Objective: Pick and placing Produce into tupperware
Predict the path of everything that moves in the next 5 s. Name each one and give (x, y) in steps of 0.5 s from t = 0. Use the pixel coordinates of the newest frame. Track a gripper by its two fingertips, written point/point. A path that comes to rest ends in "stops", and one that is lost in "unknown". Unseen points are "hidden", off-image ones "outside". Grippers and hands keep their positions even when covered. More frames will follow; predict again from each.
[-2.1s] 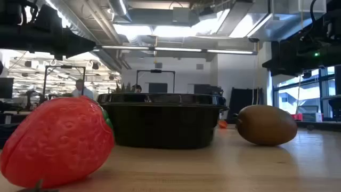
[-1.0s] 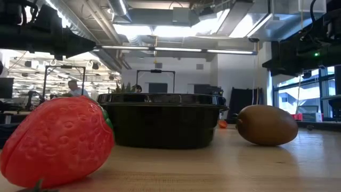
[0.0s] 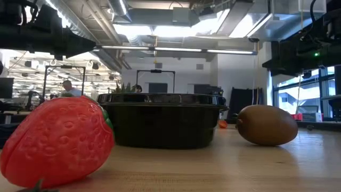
robot's right gripper: (263, 66)/(270, 71) (263, 66)/(270, 71) (263, 66)/(270, 70) (263, 59)/(270, 67) (262, 39)/(263, 49) (260, 39)/(262, 48) (246, 61)/(254, 71) (245, 104)/(258, 108) (244, 124)/(256, 124) (243, 130)/(256, 129) (246, 130)/(252, 130)

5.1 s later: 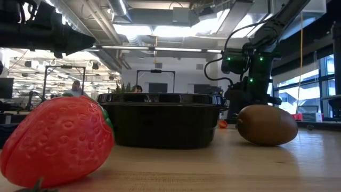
small red fruit: hidden (240, 110) (191, 50) hidden hidden hidden hidden hidden hidden hidden hidden
robot's right gripper: (246, 130)/(252, 130) (231, 109)/(236, 110) (182, 46)/(185, 53) (165, 103)/(168, 107) (165, 103)/(169, 108) (163, 101)/(170, 109) (182, 72)/(191, 87) (235, 89)/(247, 90) (246, 124)/(259, 122) (245, 131)/(258, 130) (247, 131)/(256, 131)

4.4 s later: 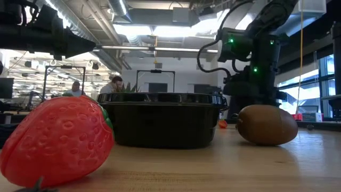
robot's right gripper: (245, 131)/(258, 130) (247, 131)/(257, 131) (249, 132)/(255, 132) (232, 118)/(238, 119) (180, 69)/(184, 76) (178, 108)/(183, 112) (176, 104)/(184, 112) (218, 90)/(226, 94) (233, 114)/(242, 114) (237, 130)/(245, 130) (238, 130)/(244, 130)

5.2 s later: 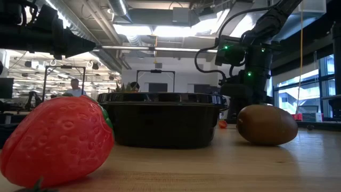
robot's right gripper: (239, 130)/(243, 130) (211, 103)/(215, 105) (179, 68)/(182, 73) (177, 98)/(181, 102) (177, 98)/(181, 102) (177, 95)/(183, 103) (188, 80)/(196, 90) (210, 107)/(221, 109) (216, 120)/(226, 122) (216, 128)/(227, 129) (219, 131)/(226, 132)

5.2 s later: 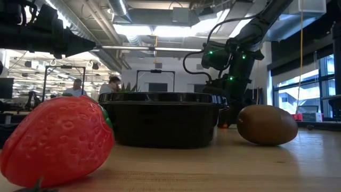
robot's right gripper: (220, 131)/(225, 132) (205, 109)/(210, 110) (170, 62)/(175, 69) (173, 104)/(178, 106) (173, 102)/(180, 108) (189, 87)/(202, 94) (244, 60)/(262, 59) (302, 108)/(334, 101) (292, 115)/(323, 111) (289, 114)/(319, 110) (282, 114)/(311, 112)

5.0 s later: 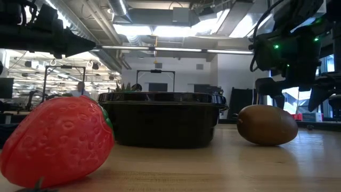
robot's right gripper: (282, 114)/(311, 112) (283, 121)/(313, 121) (284, 120)/(315, 122) (287, 119)/(319, 120) (294, 126)/(326, 128) (294, 130)/(326, 133) (300, 130)/(321, 132) (303, 131)/(316, 132) (306, 131)/(313, 132) (297, 129)/(302, 129) (202, 73)/(204, 74)

